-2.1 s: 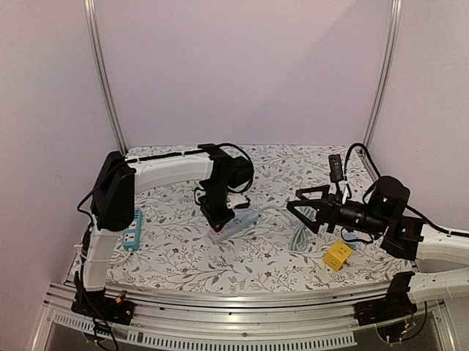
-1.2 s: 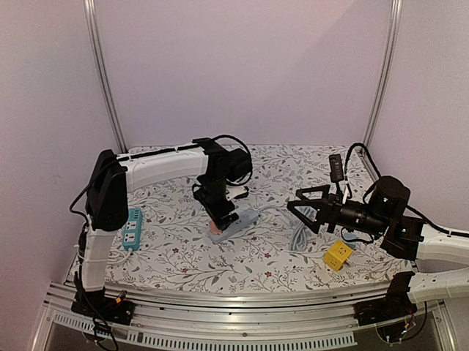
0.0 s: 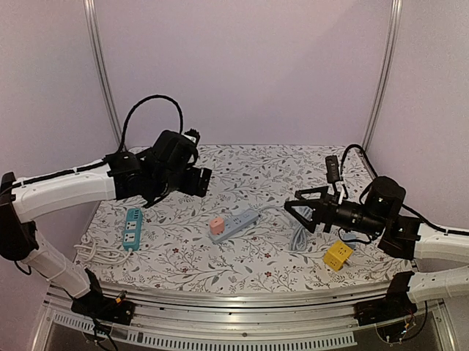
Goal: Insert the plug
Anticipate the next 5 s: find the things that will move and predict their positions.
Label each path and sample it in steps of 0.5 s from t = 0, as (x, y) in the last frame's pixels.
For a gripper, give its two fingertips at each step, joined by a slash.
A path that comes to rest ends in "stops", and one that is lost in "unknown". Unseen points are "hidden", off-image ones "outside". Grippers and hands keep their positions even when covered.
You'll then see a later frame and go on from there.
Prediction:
yellow cube plug adapter: (338, 255) (338, 255) (338, 255) (338, 255) (338, 256) (333, 262) (330, 265) (328, 264) (323, 260) (317, 257) (317, 257)
robot's left gripper: (176, 167)/(207, 178) (175, 191)/(204, 199) (198, 206)/(225, 216) (202, 211)/(231, 222) (200, 208)/(228, 218) stops
robot's right gripper: (285, 205)/(296, 194) (255, 206)/(272, 202) (275, 212)/(301, 215) (300, 227)/(331, 226) (312, 240)/(343, 237) (317, 257)/(347, 250) (313, 266)/(341, 258) (317, 265)/(337, 260) (309, 257)/(328, 252) (301, 258)/(329, 250) (300, 257)/(330, 250)

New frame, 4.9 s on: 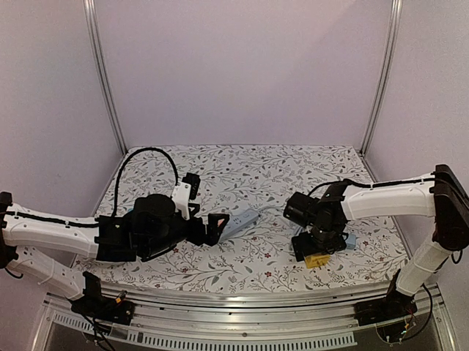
yellow cube plug adapter: (317, 257) (317, 257) (317, 257) (320, 245) (302, 214) (277, 206) (278, 201) (274, 208) (266, 217) (264, 219) (263, 222)
robot's left gripper: (200, 207)/(228, 217) (200, 207)/(228, 217) (199, 207)/(228, 217) (178, 197)/(207, 205) (169, 199)/(200, 207) (173, 199)/(203, 208) (181, 190)/(210, 201) (217, 179)/(248, 191) (234, 187)/(264, 201) (248, 199)/(276, 214) (254, 210)/(274, 221)
robot's right gripper: (300, 257)/(330, 249) (303, 258)/(330, 251) (308, 258)/(328, 253) (313, 248)/(333, 244) (298, 218)/(318, 217) (271, 213)/(289, 208) (273, 208)/(288, 201) (271, 218)/(285, 206) (262, 229)/(277, 214) (258, 232)/(273, 215) (259, 231)/(275, 214)

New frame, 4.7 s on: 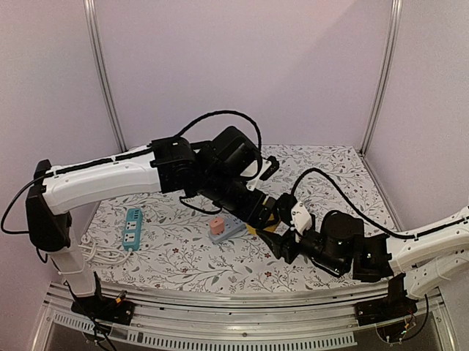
yellow cube plug adapter: (263, 220) (262, 223) (260, 226) (261, 222) (253, 209) (247, 194) (250, 197) (247, 206) (242, 206) (233, 203) (229, 203)
robot's left gripper: (252, 207)/(277, 220) (253, 213)/(272, 223) (253, 217)/(271, 225) (257, 217)/(274, 225) (239, 198)/(257, 205) (230, 182)/(246, 194) (246, 192)/(260, 204) (240, 197)/(253, 206) (236, 198)/(248, 207) (225, 193)/(238, 200) (222, 200)/(234, 208)
robot's right gripper: (257, 230)/(273, 214) (257, 233)/(275, 215) (256, 234)/(274, 217) (260, 235)/(279, 216) (263, 224)/(295, 201) (281, 201)/(312, 188) (287, 202)/(315, 194) (289, 199)/(318, 192) (287, 202)/(316, 194) stops

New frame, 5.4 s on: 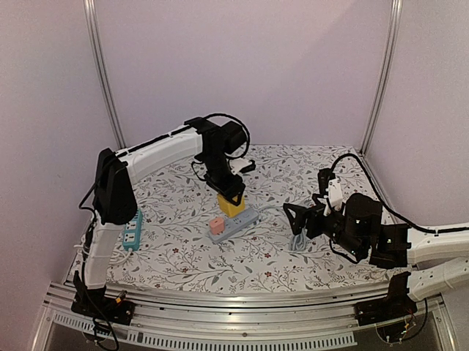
yellow cube plug adapter: (231, 204) (233, 209) (235, 214) stops
robot's left gripper: (226, 196)/(238, 205) (228, 201)/(240, 211) (230, 205)/(242, 216) stops

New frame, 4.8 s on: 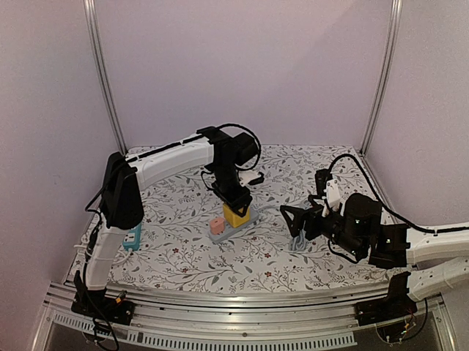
robot's left gripper: (231, 205)/(243, 216) (232, 206)/(244, 216) (232, 206)/(243, 217) (232, 208)/(243, 220) (230, 207)/(242, 218) (231, 208)/(242, 219) (232, 209)/(243, 221) (232, 209)/(243, 222) (232, 209)/(243, 221) (223, 200)/(241, 222) (210, 151)/(237, 170)

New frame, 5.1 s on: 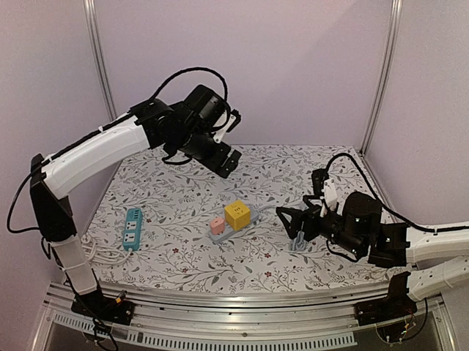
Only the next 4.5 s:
teal power strip: (133, 229) (133, 229) (133, 229) (133, 229) (133, 229) (137, 226) (147, 223) (166, 226) (202, 238) (240, 253)
robot's left gripper: (208, 150)/(235, 168) (158, 177)/(190, 183) (123, 198)/(154, 197) (117, 211)/(144, 208) (122, 221)/(145, 218) (131, 221)/(145, 220) (139, 218)/(153, 218) (162, 213)/(177, 217) (193, 235)/(207, 246) (241, 239)/(252, 252)
robot's right gripper: (277, 209)/(303, 198) (279, 206)/(305, 196) (279, 206)/(305, 196) (278, 209)/(304, 198) (277, 209)/(303, 198) (277, 209)/(303, 198) (276, 209)/(303, 199) (278, 207)/(307, 198) (280, 205)/(308, 196) (283, 201)/(311, 193)

